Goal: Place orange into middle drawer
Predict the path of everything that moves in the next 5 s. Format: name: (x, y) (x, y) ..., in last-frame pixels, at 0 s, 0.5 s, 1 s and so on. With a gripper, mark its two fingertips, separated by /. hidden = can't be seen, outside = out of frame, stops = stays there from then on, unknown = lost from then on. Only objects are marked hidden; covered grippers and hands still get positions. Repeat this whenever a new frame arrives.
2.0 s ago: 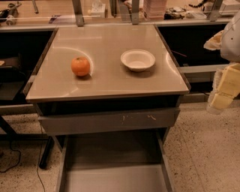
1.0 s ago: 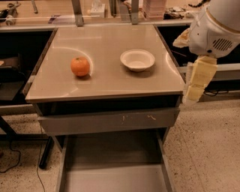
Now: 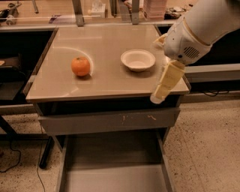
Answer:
robot gripper: (156, 100)/(154, 45) (141, 98)/(137, 43) (126, 96)/(119, 40) (119, 90)/(120, 42) (111, 84)/(120, 44) (100, 79)/(110, 42) (88, 73)/(100, 39) (87, 74)/(98, 40) (79, 77)/(90, 44) (76, 81)/(85, 49) (74, 83)/(83, 51)

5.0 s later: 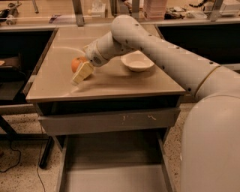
orange: (80, 66) (80, 66) (80, 66) (80, 67) (82, 73) (86, 80) (88, 86) (87, 99) (90, 127) (92, 145) (94, 152)
robot gripper: (74, 83)/(83, 51) (73, 78)/(77, 57) (73, 76)/(76, 60) (73, 76)/(76, 61) (74, 83)/(78, 66) (76, 91)/(81, 72) (77, 97)/(82, 77) (75, 110)/(81, 91) (78, 137)/(85, 118) (80, 155)/(88, 136) (83, 162)/(90, 144)

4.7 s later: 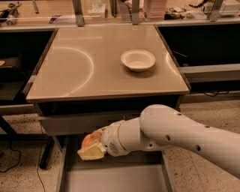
orange: (93, 145) (95, 156) (98, 162) (101, 165) (104, 168) (107, 167) (109, 166) (111, 164) (111, 161) stops
robot gripper: (80, 155)/(88, 136) (84, 165)/(91, 147) (87, 170)/(95, 153) (91, 172)/(99, 157) (94, 174)/(102, 160) (98, 173)/(105, 160) (100, 171)/(108, 159) (102, 168)/(110, 157) (103, 165)/(112, 154) stops

